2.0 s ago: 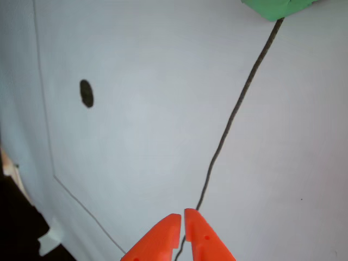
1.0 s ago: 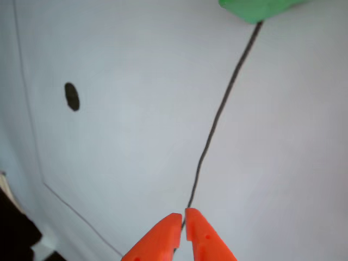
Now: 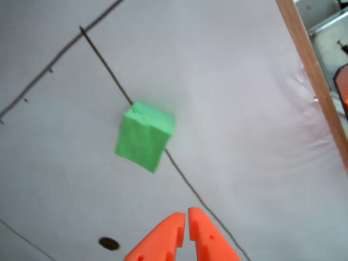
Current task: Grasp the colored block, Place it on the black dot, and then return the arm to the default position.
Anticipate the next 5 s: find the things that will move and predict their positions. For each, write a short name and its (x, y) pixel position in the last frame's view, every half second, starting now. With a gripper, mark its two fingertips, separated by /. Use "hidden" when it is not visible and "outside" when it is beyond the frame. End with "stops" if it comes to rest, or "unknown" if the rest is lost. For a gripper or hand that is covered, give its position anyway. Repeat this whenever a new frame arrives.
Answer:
green block: (145, 135) (175, 167) (165, 182) (166, 186) (173, 181) (180, 176) (158, 180) (137, 185) (135, 204) (146, 208) (157, 212)
orange gripper: (181, 213)/(192, 208) (181, 213)/(192, 208) (181, 213)/(192, 208) (181, 213)/(193, 208) (181, 213)/(193, 209) (182, 213)/(193, 209) (128, 211)/(193, 208) (75, 209)/(194, 207) (72, 209)/(194, 208) (91, 210)/(193, 208) (110, 210)/(193, 208)

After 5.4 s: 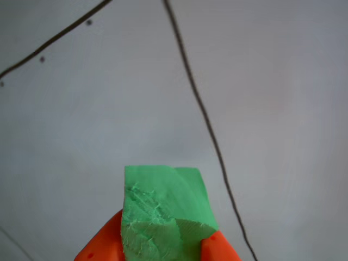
green block: (166, 215) (166, 215) (166, 215) (166, 215) (166, 216) (166, 216) (166, 216) (166, 216) (166, 216) (111, 215) (114, 139)
orange gripper: (125, 210)/(193, 208) (125, 210)/(193, 208) (125, 210)/(193, 208) (125, 210)/(193, 208) (125, 210)/(193, 209) (125, 210)/(192, 209) (125, 211)/(192, 209) (125, 211)/(192, 209) (125, 211)/(192, 209) (0, 256)/(192, 209) (0, 256)/(192, 209)

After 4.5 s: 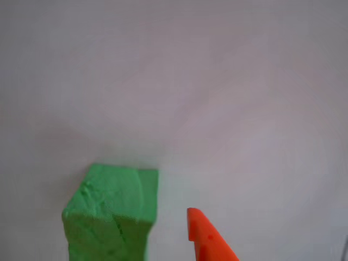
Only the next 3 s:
green block: (111, 215) (114, 139) (123, 113) (113, 105) (113, 102) (114, 100) (99, 99)
orange gripper: (0, 256)/(192, 209) (0, 256)/(192, 209) (108, 215)/(192, 208) (159, 211)/(192, 209) (180, 214)/(192, 209) stops

